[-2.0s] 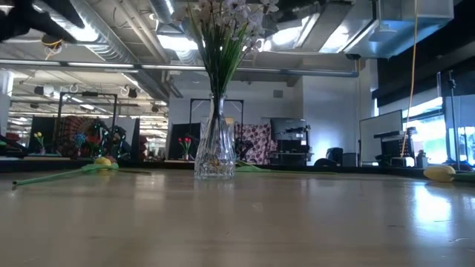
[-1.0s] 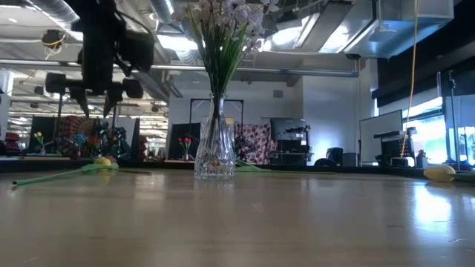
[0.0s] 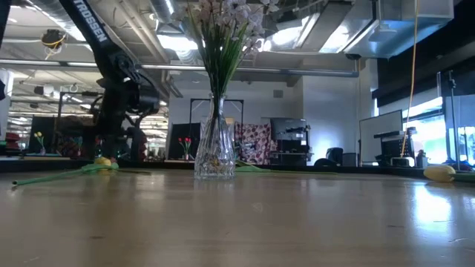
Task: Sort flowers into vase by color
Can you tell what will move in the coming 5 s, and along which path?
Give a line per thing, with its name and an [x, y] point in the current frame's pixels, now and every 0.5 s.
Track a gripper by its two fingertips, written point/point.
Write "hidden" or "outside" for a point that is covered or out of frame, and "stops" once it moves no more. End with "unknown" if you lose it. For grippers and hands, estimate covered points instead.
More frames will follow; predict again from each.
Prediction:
orange-pink tulip: [122, 167] [126, 167] [128, 162] [145, 85] hidden hidden hidden hidden hidden hidden hidden
robot's left gripper: [92, 160]/[105, 160] [110, 168]/[122, 168] [119, 168]/[120, 168] [144, 93]/[144, 93] outside outside outside outside outside outside outside
robot's right gripper: outside outside outside outside outside outside outside/[280, 9] outside/[279, 13] stops

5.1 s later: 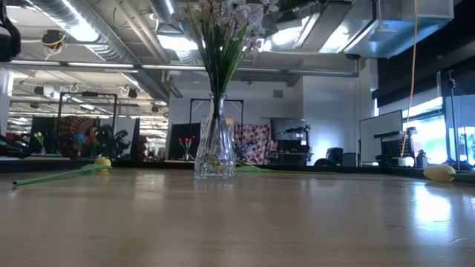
robot's right gripper: outside/[281, 15] outside/[278, 20] [256, 5]/[275, 25] [261, 10]/[281, 30] [262, 11]/[282, 30] [262, 10]/[282, 30] stops

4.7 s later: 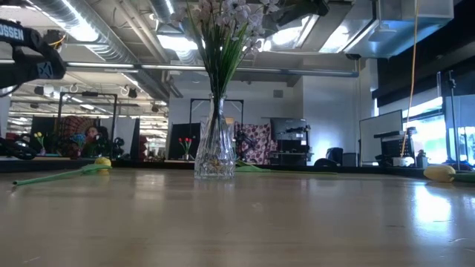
yellow tulip with long green stem: [261, 169] [261, 169] [261, 169] [261, 169] [261, 169] [261, 169] [261, 169] [261, 169] [261, 169] [261, 169] [274, 154]
robot's left gripper: outside outside outside outside outside outside [40, 10]/outside [86, 49]/[93, 41] [94, 60]/[105, 54] [103, 61]/[113, 56] [111, 56]/[120, 51]
robot's right gripper: [260, 7]/[281, 29] [260, 7]/[281, 29] [259, 5]/[279, 28] outside/[270, 21] outside/[269, 20] [256, 1]/[272, 22] outside/[281, 12] [287, 57]/[298, 63] [276, 140]/[283, 141] [276, 171]/[280, 171] [291, 173]/[291, 173]

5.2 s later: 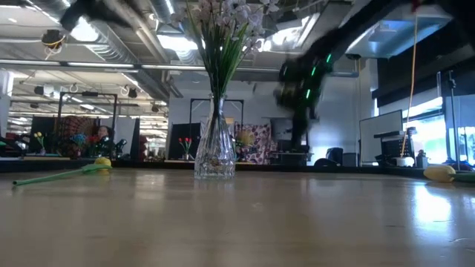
yellow tulip with long green stem: [283, 143] [298, 16] hidden hidden hidden hidden hidden hidden hidden hidden hidden
robot's left gripper: [136, 32]/[144, 23] outside outside outside outside outside outside outside outside outside outside
robot's right gripper: [296, 143]/[296, 143] [293, 30]/[294, 31] outside outside outside outside outside outside outside outside outside

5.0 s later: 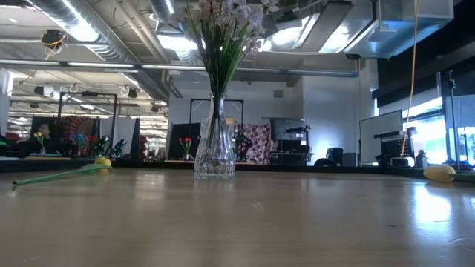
yellow tulip: [450, 175] [450, 175] [450, 175] [450, 175] [450, 175] [450, 175] [450, 175] [450, 175] [450, 175] [450, 175] [430, 133]
robot's right gripper: outside outside outside outside outside outside outside outside [404, 65]/[421, 73] [431, 147]/[451, 141] outside

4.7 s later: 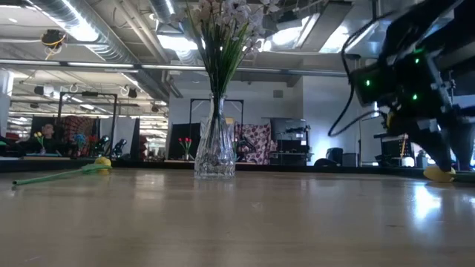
yellow tulip: [450, 175] [417, 106] [385, 36] hidden hidden hidden hidden hidden hidden hidden hidden
robot's left gripper: outside outside outside outside outside outside outside outside outside outside [157, 52]/[170, 40]
robot's right gripper: [448, 166]/[468, 159] [472, 180]/[474, 179] [349, 73]/[349, 73] outside outside stops

